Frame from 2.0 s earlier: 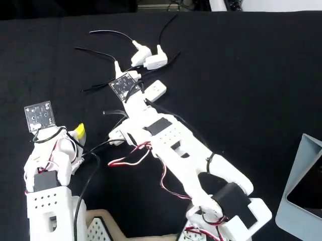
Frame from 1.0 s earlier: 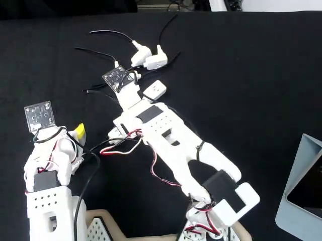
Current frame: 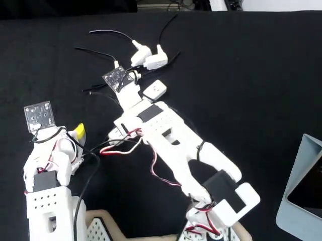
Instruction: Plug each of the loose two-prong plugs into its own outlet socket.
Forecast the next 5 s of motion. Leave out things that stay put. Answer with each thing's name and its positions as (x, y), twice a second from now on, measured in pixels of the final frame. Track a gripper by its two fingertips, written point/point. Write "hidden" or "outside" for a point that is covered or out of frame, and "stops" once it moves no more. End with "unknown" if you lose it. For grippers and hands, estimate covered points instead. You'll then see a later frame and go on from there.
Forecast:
white outlet socket with black cord: (119, 134) (119, 135) (120, 123) (119, 100) (122, 92) stops
left gripper: (82, 126)/(77, 130) (81, 126)/(76, 130) (81, 126)/(76, 130) (80, 126)/(75, 130) (74, 127)/(69, 131) (77, 136)/(68, 137) (88, 151)/(73, 147) (93, 162)/(72, 152) (83, 149)/(73, 144) (96, 134)/(89, 130) (126, 108)/(119, 106)
right gripper: (122, 129)/(128, 124) (122, 130)/(128, 125) (123, 118)/(129, 113) (124, 95)/(130, 90) (126, 84)/(134, 80) (138, 90)/(146, 85) (154, 98)/(163, 94) (165, 104)/(174, 100) (167, 103)/(176, 100) (177, 99)/(187, 97) (191, 98)/(200, 97)

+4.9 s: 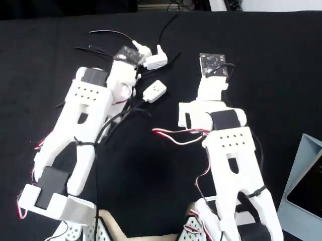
white two-prong plug with black cord: hidden (120, 133) (120, 133) (120, 133) (120, 133) (120, 133) (117, 134) hidden (127, 124) stops
left gripper: (124, 109)/(119, 107) (137, 101)/(120, 101) (86, 104)/(68, 105) (73, 120)/(58, 125) (81, 136)/(67, 142) (84, 140)/(70, 146) (84, 140)/(70, 146) (87, 137)/(73, 143) (110, 124)/(97, 130) (124, 114)/(115, 123) (120, 108)/(113, 117)
right gripper: (191, 97)/(200, 96) (191, 98)/(200, 97) (152, 113)/(165, 109) (119, 123)/(137, 119) (114, 133)/(130, 130) (115, 135)/(126, 133) (114, 135)/(122, 132) (115, 127)/(123, 124) (122, 128)/(129, 124) stops

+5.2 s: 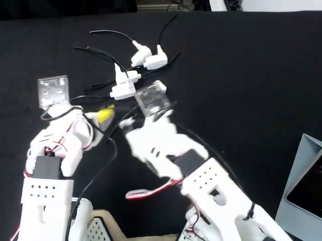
white two-prong plug with black cord: (126, 124) (172, 92) (188, 80) (185, 81) (182, 82) (178, 84) (174, 87) (170, 90) (166, 92) (166, 92) (172, 91)
white outlet socket with black cord: (154, 91) (154, 91) (145, 98) (130, 110) (115, 121) (107, 132) (102, 136) (96, 132) (90, 129) (85, 128) (106, 138)
left gripper: (114, 106)/(109, 113) (127, 111)/(119, 115) (126, 118)/(118, 120) (116, 128)/(109, 128) (106, 137)/(100, 135) (101, 140)/(91, 140) (100, 138)/(86, 139) (99, 131)/(83, 131) (98, 125)/(80, 124) (94, 126)/(78, 124) (116, 137)/(101, 130)
right gripper: (124, 127)/(131, 123) (169, 95)/(176, 93) (185, 83)/(192, 82) (182, 84)/(188, 83) (178, 85)/(185, 84) (175, 87)/(182, 86) (171, 90)/(178, 88) (167, 93)/(173, 91) (163, 95)/(169, 93) (163, 95)/(169, 93) (168, 94)/(175, 92)

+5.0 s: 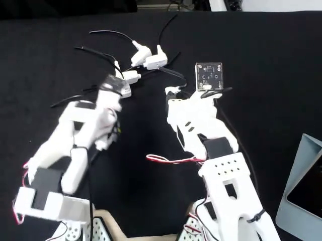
white two-prong plug with black cord: (172, 91) (172, 91) (149, 104) (121, 123) (114, 128) (115, 128) (116, 129) (118, 130) hidden hidden hidden
white outlet socket with black cord: (106, 138) (114, 144) (114, 144) (114, 144) (114, 144) (114, 144) (114, 144) (114, 144) (118, 134) (127, 112) (136, 94)
left gripper: (116, 137)/(101, 130) (124, 141)/(106, 135) (95, 135)/(84, 137) (75, 134)/(69, 141) stops
right gripper: (168, 94)/(175, 92) (168, 94)/(175, 92) (146, 108)/(152, 105) (119, 127)/(124, 122) (112, 132)/(118, 127) (113, 132)/(119, 127) (114, 133)/(120, 128) (118, 134)/(123, 129) (123, 126)/(129, 121) (131, 105)/(137, 101) (140, 87)/(147, 84)

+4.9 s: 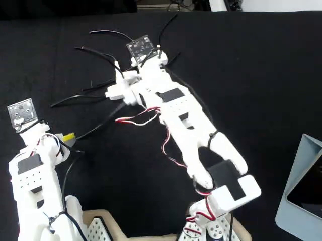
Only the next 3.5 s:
white outlet socket with black cord: (135, 93) (142, 95) stops
left gripper: (75, 136)/(69, 143) (75, 136)/(70, 143) (71, 135)/(66, 140) (72, 138)/(68, 141) (82, 148)/(78, 149) (87, 156)/(82, 156) stops
right gripper: (138, 88)/(144, 84) (147, 84)/(157, 80) (165, 106)/(175, 103) (178, 131)/(187, 129) (180, 151)/(186, 148) (182, 163)/(188, 161) stops

